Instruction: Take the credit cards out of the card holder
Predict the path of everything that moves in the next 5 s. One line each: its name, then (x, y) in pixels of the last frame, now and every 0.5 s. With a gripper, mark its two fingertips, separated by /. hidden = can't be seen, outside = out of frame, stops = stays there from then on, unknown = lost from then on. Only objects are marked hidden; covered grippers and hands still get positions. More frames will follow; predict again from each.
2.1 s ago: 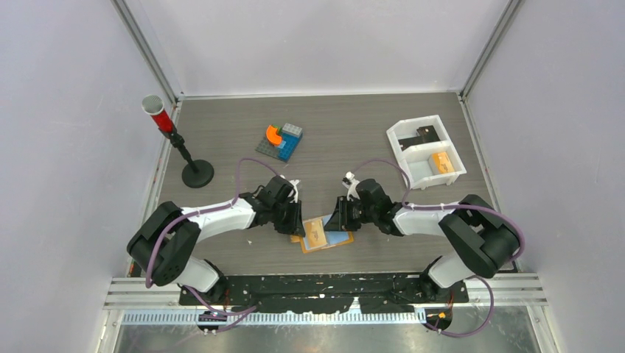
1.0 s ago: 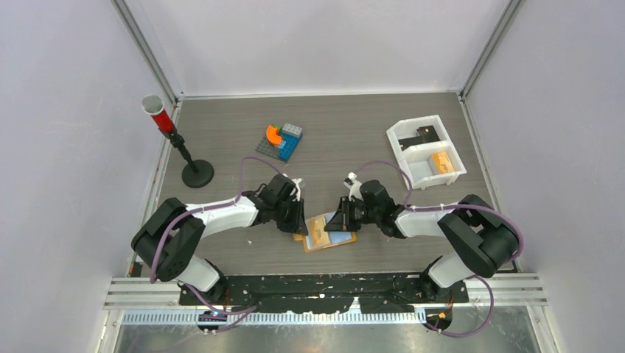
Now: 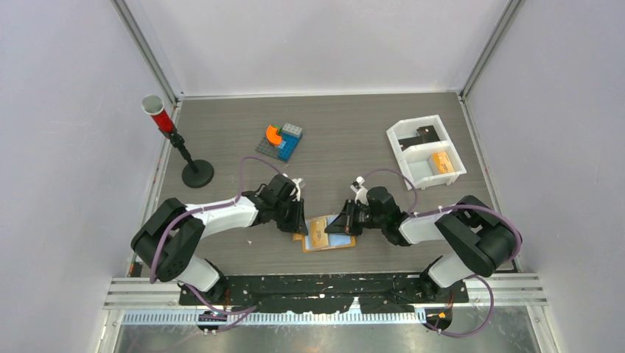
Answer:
orange credit card: (319, 233) (324, 232) (330, 232) (331, 239) (330, 244) (328, 245) (330, 238) (332, 217) (333, 205) (338, 194) (370, 172)
robot's left gripper: (304, 231)/(306, 231) (304, 231)/(307, 231) (299, 230)/(306, 230) (308, 213)/(318, 218) (315, 222)/(322, 227) (322, 231)/(325, 233) (327, 228)/(327, 228) (327, 205)/(327, 205) (324, 199)/(324, 199) (313, 201)/(327, 201) (299, 203)/(319, 210)
robot's right gripper: (326, 230)/(326, 230) (328, 229)/(328, 229) (341, 224)/(341, 224) (340, 232)/(341, 232) (336, 240)/(336, 240) (335, 238)/(335, 238) (332, 227)/(338, 222) (341, 212)/(349, 211) (341, 211)/(341, 211) (343, 205)/(343, 205) (375, 171)/(376, 172)

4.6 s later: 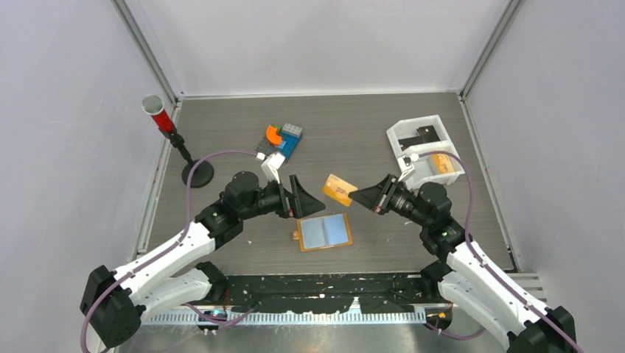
orange credit card: (340, 190) (382, 164) (428, 163) (440, 162) (441, 162) (442, 161) (443, 161) (443, 161) (442, 161) (442, 162) hidden
robot's left gripper: (308, 204)/(324, 205) (294, 208)/(315, 217) (290, 217)/(310, 227) (290, 217)/(310, 228) (290, 219)/(311, 229) (291, 219)/(311, 229) (291, 219)/(311, 230) (290, 220)/(310, 230) (287, 220)/(308, 230) (282, 218)/(305, 226) (279, 232)/(300, 236)
robot's right gripper: (350, 194)/(350, 194) (391, 168)/(391, 168) (439, 168)/(439, 168) (446, 167)/(446, 168) (449, 162)/(449, 162) (449, 163)/(449, 163) (450, 164)/(451, 165) (451, 164)/(453, 167) (454, 165)/(455, 168) (452, 165)/(454, 170) (402, 161)/(410, 167)

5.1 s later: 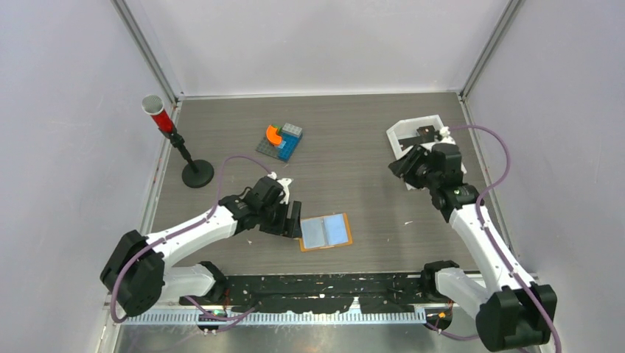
robot's left gripper: (282, 231)/(301, 235) (291, 234)/(299, 235) (298, 234)/(299, 234) stops
robot's right gripper: (390, 166)/(399, 171) (352, 203)/(367, 205) (328, 223)/(347, 222) (315, 230)/(335, 228) (313, 234)/(330, 232) (319, 229)/(335, 228) (323, 228)/(342, 227) (334, 227)/(353, 227) (335, 229)/(354, 227) (326, 229)/(345, 227) (311, 228)/(327, 226)

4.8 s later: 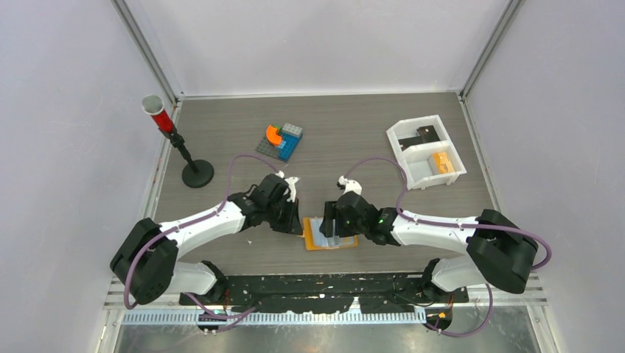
robot's left gripper: (300, 232)/(301, 232) (300, 232)/(301, 232) (300, 232)/(301, 232) (299, 234)/(300, 234) (299, 234)/(300, 234) (299, 234)/(300, 235) (299, 234)/(300, 235) (296, 221)/(302, 221) (314, 219)/(317, 219) (316, 233)/(317, 233) (314, 235)/(315, 235)
robot's right gripper: (320, 229)/(337, 227) (304, 228)/(318, 225) (331, 223)/(348, 222) (332, 229)/(349, 228) (330, 229)/(344, 228) (327, 231)/(340, 230) (320, 229)/(331, 228) (310, 236)/(318, 235) (327, 226)/(334, 225) (335, 227)/(345, 226) (337, 229)/(344, 229)

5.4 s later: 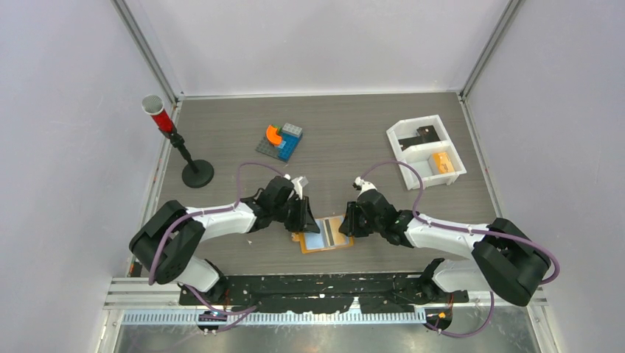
orange credit card with black stripe: (337, 232) (337, 232) (337, 232) (337, 232) (339, 232) (339, 231) (334, 232) (330, 232) (321, 228) (311, 223) (302, 217)
robot's left gripper: (317, 230)/(319, 230) (325, 224)/(327, 224) (323, 227)/(326, 226) (325, 227)/(329, 226) (327, 228)/(329, 228) (330, 226)/(331, 226) (329, 228)/(329, 228) (321, 226)/(322, 226) (312, 223)/(312, 223) (302, 218)/(302, 218) (294, 211)/(294, 210)
robot's right gripper: (340, 230)/(344, 230) (340, 230)/(344, 230) (341, 230)/(345, 230) (342, 231)/(346, 230) (342, 231)/(346, 231) (344, 232)/(348, 232) (340, 231)/(345, 231) (338, 229)/(343, 229) (344, 229)/(349, 229) (331, 207)/(338, 202) (309, 210)/(315, 195)

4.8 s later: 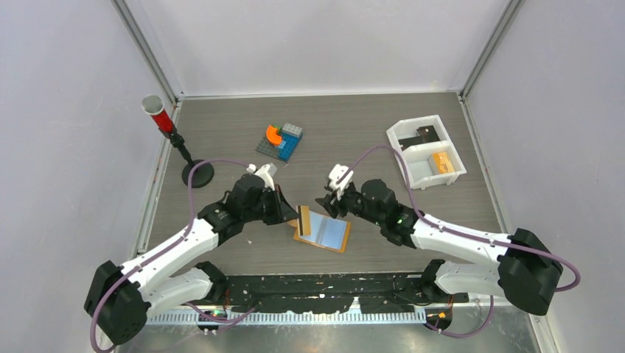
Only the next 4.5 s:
orange credit card with black stripe: (304, 220) (300, 211) (302, 209) (301, 208) (301, 211) (305, 219) (310, 222) (340, 194) (399, 155) (437, 154)
robot's left gripper: (297, 214)/(297, 214) (292, 205)/(292, 205) (294, 204)/(294, 204) (292, 202)/(292, 202) (279, 205)/(289, 202) (284, 210)/(293, 215) (296, 221)/(300, 229) (289, 205)/(305, 216) (275, 202)/(297, 214) (259, 204)/(283, 216)
robot's right gripper: (316, 200)/(324, 188) (303, 225)/(307, 207) (302, 227)/(306, 210) (308, 213)/(308, 213) (311, 215)/(311, 214) (314, 220)/(315, 220) (318, 238)/(318, 237) (346, 197)/(346, 197) (399, 158)/(400, 158) (441, 157)/(442, 157)

